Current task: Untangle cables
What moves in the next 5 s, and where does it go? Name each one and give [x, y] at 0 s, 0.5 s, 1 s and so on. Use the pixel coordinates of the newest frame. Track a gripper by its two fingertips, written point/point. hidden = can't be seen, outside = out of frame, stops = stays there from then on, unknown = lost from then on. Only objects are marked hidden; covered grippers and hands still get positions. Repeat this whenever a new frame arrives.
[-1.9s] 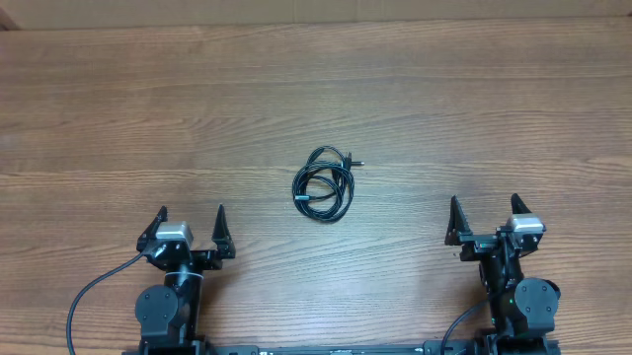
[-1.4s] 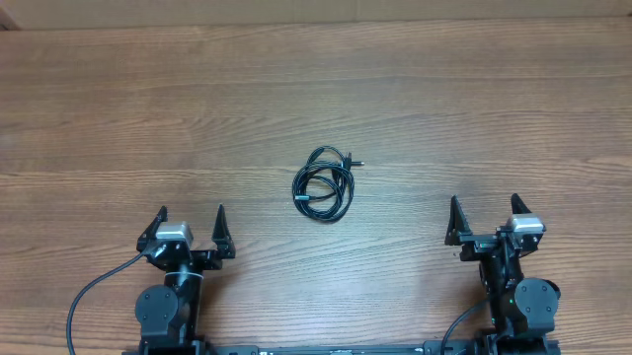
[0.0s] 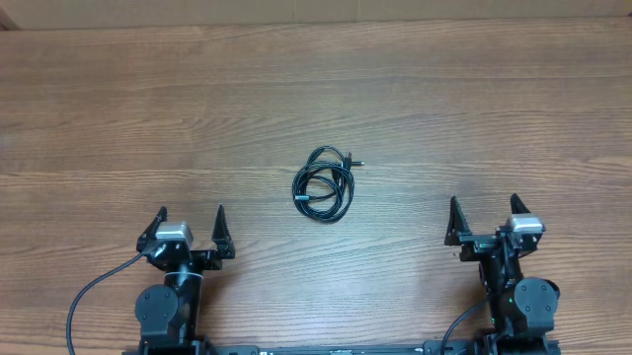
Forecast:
thin black cable: [327, 181] [327, 181] [327, 181] [327, 181] [327, 181] [327, 181] [327, 181] [329, 183] [332, 185] [328, 120] [359, 130]
black cable with silver plug: [324, 184] [324, 184] [324, 184] [324, 184] [324, 184] [324, 184] [324, 184] [326, 186] [330, 188] [327, 122] [356, 132]
short black USB cable: [323, 191] [323, 191] [323, 191] [323, 191] [323, 191] [323, 191] [324, 191] [326, 192] [329, 195] [321, 130] [346, 142]
robot's left gripper: [167, 209]/[220, 207] [162, 218]/[215, 214] [161, 208]/[215, 204] [165, 220]/[220, 213] [205, 135]/[248, 138] [277, 150]/[309, 165] [287, 175]/[311, 184] [300, 183]/[312, 188] [305, 184]/[305, 184] [328, 110]/[328, 110] [355, 113]/[355, 114]
robot's right gripper: [455, 199]/[509, 197] [457, 203]/[510, 202] [463, 193]/[516, 197] [460, 176]/[514, 184] [452, 175]/[504, 181] [452, 175]/[503, 181] [452, 175]/[503, 181] [452, 175]/[504, 181] [452, 175]/[503, 181] [425, 172]/[472, 174] [385, 152]/[417, 148]

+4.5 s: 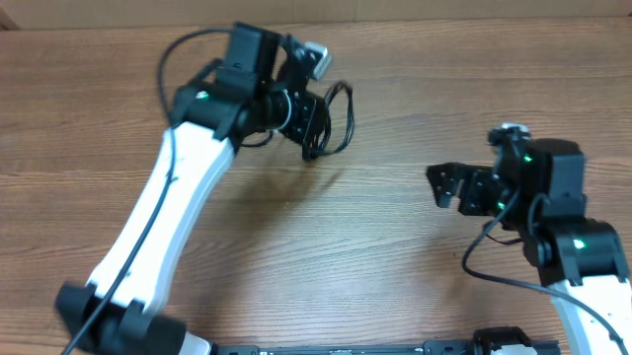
thin black cable: [328, 120] [359, 130] [400, 142] [446, 156] [425, 133] [403, 147] [389, 151] [394, 158] [383, 155] [360, 164] [344, 172]
black cable with silver plug: [327, 122] [356, 132] [398, 144] [445, 158] [424, 135] [402, 150] [387, 154] [392, 160] [391, 158] [389, 167] [383, 176]
short black USB cable: [321, 130] [346, 142] [389, 155] [440, 170] [420, 148] [399, 161] [378, 170] [348, 163] [304, 140] [321, 174] [331, 201]
robot's left gripper: [328, 110]/[328, 110] [355, 113]/[355, 114] [328, 129]/[328, 129] [268, 122]/[270, 122] [299, 134]/[322, 137] [327, 152]/[352, 153] [357, 156]/[373, 157] [341, 166]/[341, 166] [258, 128]/[258, 128] [226, 115]/[226, 115] [225, 126]/[257, 127]
robot's right gripper: [425, 172]/[472, 174] [385, 152]/[417, 148] [413, 154]/[413, 154] [468, 125]/[468, 125] [426, 107]/[426, 107] [411, 110]/[411, 110] [403, 110]/[403, 110] [434, 120]/[434, 120] [516, 145]/[516, 145] [502, 138]/[502, 138] [420, 145]/[420, 145]

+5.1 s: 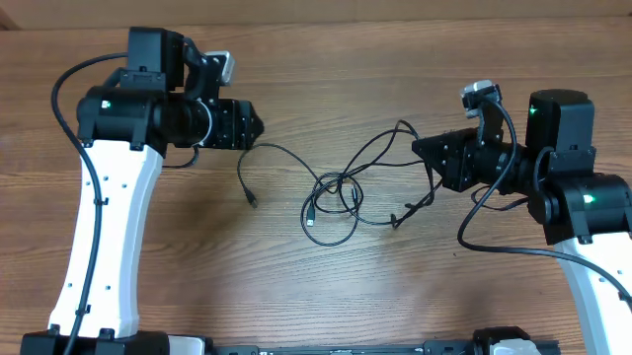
thin black cable: [344, 173] [344, 173] [344, 173] [346, 168] [334, 147] [280, 129] [295, 139] [299, 138] [308, 132] [326, 131] [346, 142]
black cable with silver plug: [381, 177] [380, 177] [379, 176] [376, 172] [362, 150] [296, 118] [284, 128] stops
short black USB cable: [332, 205] [332, 205] [332, 204] [336, 201] [331, 187] [288, 148] [285, 153] stops
robot's left gripper: [231, 127]/[265, 128] [320, 126]/[352, 140] [371, 130]/[398, 154] [398, 125]/[398, 125] [306, 85]/[307, 85] [273, 41]/[273, 41] [330, 49]/[330, 49] [360, 11]/[360, 11] [360, 6]/[360, 6] [360, 5]/[360, 5] [326, 76]/[326, 76]
robot's right gripper: [416, 146]/[416, 146] [412, 148]/[412, 148] [412, 148]/[412, 148] [412, 148]/[412, 148] [441, 151]/[449, 150] [424, 146]/[455, 142] [388, 161]/[419, 149] [332, 166]/[356, 127] [324, 143]/[347, 104] [333, 124]/[336, 119] [373, 125]/[373, 125]

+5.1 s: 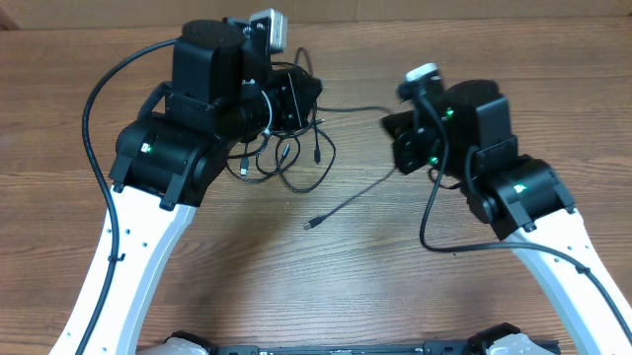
thin black cable: [350, 144] [464, 154] [585, 156] [563, 172] [555, 178] [555, 178] [555, 178] [555, 178] [555, 178] [556, 178] [560, 177]
black cable with silver plug: [283, 128] [283, 128] [283, 128] [283, 128] [283, 128] [283, 128] [283, 128] [292, 128] [317, 128] [346, 126] [360, 118]
short black USB cable: [287, 155] [287, 155] [287, 155] [287, 155] [287, 155] [287, 155] [287, 155] [294, 154] [307, 156] [314, 161] [312, 166]
robot's left gripper: [313, 87]/[315, 87] [243, 119]/[288, 122] [230, 123]/[275, 125] [228, 123]/[274, 125] [205, 126]/[260, 124] [256, 89]/[304, 88] [294, 95]/[330, 86] [322, 92]/[322, 92] [412, 97]/[412, 97] [423, 96]/[423, 96] [436, 75]/[436, 75]
robot's right gripper: [395, 120]/[395, 120] [546, 99]/[546, 99] outside [630, 79]/outside [516, 93]/[551, 106] [454, 126]/[492, 132] [451, 128]/[490, 134] [451, 129]/[490, 134] [445, 128]/[483, 133] [412, 133]/[444, 128] [358, 135]/[387, 109]

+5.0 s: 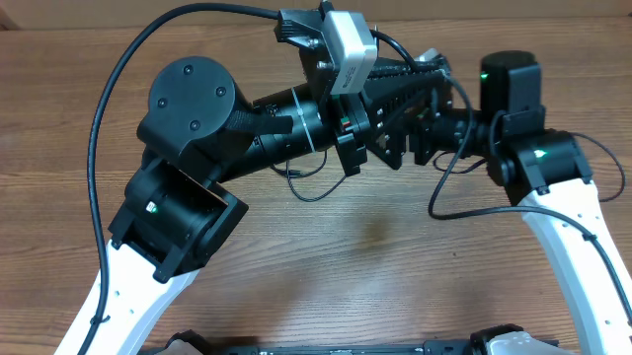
black cable with silver plug: [360, 118] [360, 117] [355, 118] [434, 113] [506, 143] [470, 100] [521, 127] [577, 162] [589, 157] [598, 151] [599, 146]
short black USB cable: [312, 166] [312, 166] [313, 166] [402, 184] [477, 195] [427, 186] stops
robot's left gripper: [436, 75]/[436, 75] [443, 69]/[443, 69] [399, 65]/[399, 65] [311, 83]/[344, 92] [309, 102]/[342, 110] [307, 105]/[343, 114] [304, 119]/[341, 128] [292, 130]/[328, 138] [290, 131]/[327, 140] stops
robot's right gripper: [358, 135]/[387, 109] [317, 138]/[339, 106] [369, 110]/[369, 110] [538, 5]/[538, 5] outside outside outside outside outside [502, 98]/[544, 122] [440, 164]/[484, 184]

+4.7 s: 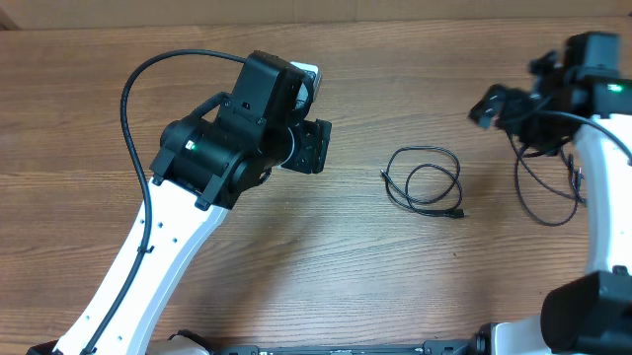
short black USB cable: [425, 184] [425, 184] [425, 184] [425, 187] [425, 193] [425, 195] [425, 195] [420, 193] [427, 179] [494, 135] [566, 131]
robot's left gripper: [290, 131]/[327, 140] [288, 135]/[325, 144] [288, 136]/[325, 145] [287, 139]/[323, 148] [287, 139]/[323, 147] [287, 139]/[323, 147] [287, 139]/[323, 147] [250, 145]/[286, 148] [218, 149]/[259, 146] stops
robot's right gripper: [472, 117]/[518, 136] [436, 174]/[477, 198] [418, 190]/[454, 221] [422, 197]/[445, 231] [436, 202]/[436, 202] [439, 156]/[462, 166] [436, 193]/[457, 200] [433, 198]/[444, 202] [438, 180]/[438, 180] [589, 67]/[589, 67] outside

